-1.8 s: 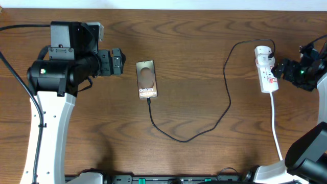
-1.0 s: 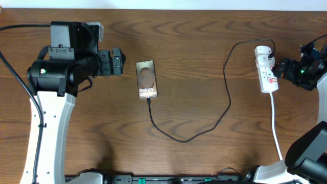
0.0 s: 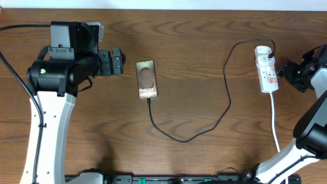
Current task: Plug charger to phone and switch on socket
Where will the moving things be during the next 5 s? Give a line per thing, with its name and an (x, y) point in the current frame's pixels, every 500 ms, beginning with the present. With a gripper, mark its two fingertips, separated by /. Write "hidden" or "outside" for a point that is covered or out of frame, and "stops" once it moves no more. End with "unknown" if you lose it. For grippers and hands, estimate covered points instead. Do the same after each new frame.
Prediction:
robot's right gripper: (279, 71)/(293, 81) (274, 69)/(289, 79) (275, 67)/(290, 77) (273, 66)/(288, 75) (273, 66)/(288, 76) (271, 68)/(286, 78) (270, 69)/(286, 79) (282, 63)/(305, 71) (265, 82)/(294, 85) (264, 92)/(296, 94) (250, 92)/(284, 86)

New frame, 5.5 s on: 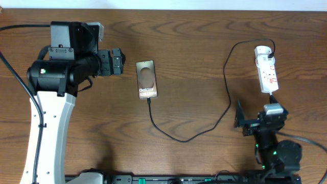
robot's left gripper: (94, 57)/(123, 58) (94, 57)/(123, 58) (94, 57)/(123, 58) (94, 57)/(123, 58) (89, 57)/(119, 58) (84, 59)/(115, 62) (86, 93)/(114, 96) (88, 103)/(115, 106) stops
robot's right gripper: (237, 101)/(268, 96) (232, 105)/(260, 102) stops

